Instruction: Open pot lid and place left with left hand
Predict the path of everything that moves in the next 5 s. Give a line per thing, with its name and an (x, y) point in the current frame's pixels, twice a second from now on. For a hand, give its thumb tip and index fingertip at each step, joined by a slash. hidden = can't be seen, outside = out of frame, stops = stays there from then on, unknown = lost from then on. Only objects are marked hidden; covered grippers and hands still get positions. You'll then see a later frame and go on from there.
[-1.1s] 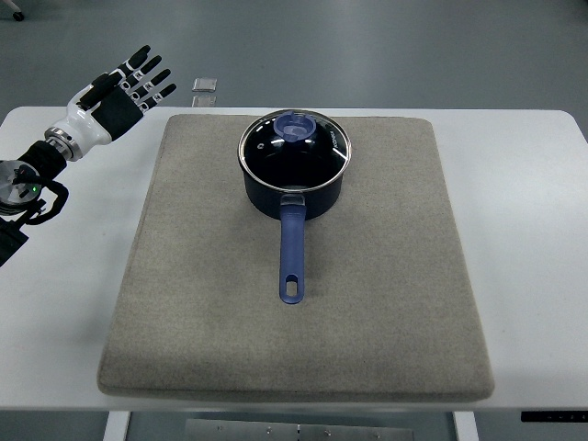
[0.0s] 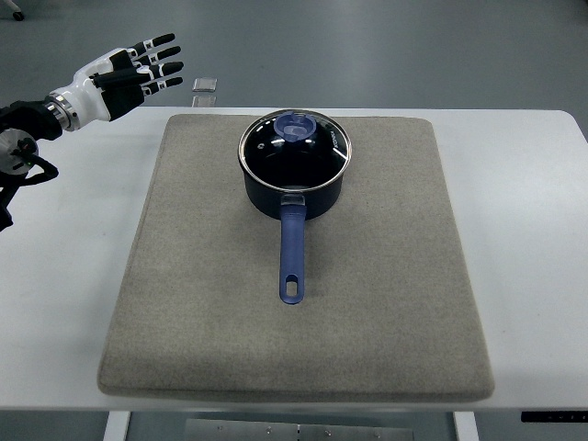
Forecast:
glass lid with blue knob: (295, 150) (295, 150) (295, 150) (295, 150) (295, 150) (295, 150) (295, 150) (295, 150) (293, 149) (278, 136) (195, 96)
black and white robot hand: (181, 65)/(173, 37) (213, 87)/(218, 29) (228, 106)/(259, 38) (251, 123)/(301, 60) (272, 144)/(327, 95) (282, 150)/(331, 113) (281, 151)/(325, 120) (281, 151)/(319, 125) (282, 147)/(315, 121) (269, 131)/(298, 105) (189, 93)/(212, 69)

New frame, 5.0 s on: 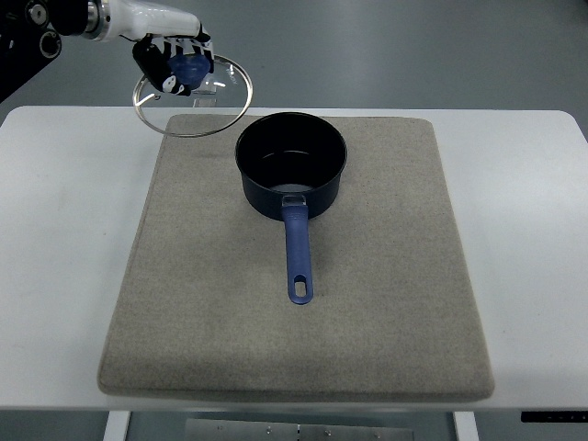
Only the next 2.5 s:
glass lid with blue knob: (193, 95) (191, 127) (189, 159) (188, 172) stops
black and white robot hand: (187, 92)/(210, 68) (182, 128)/(211, 91) (177, 164)/(211, 115) (174, 174)/(209, 113) (169, 113)/(166, 45) (185, 68)/(176, 26)

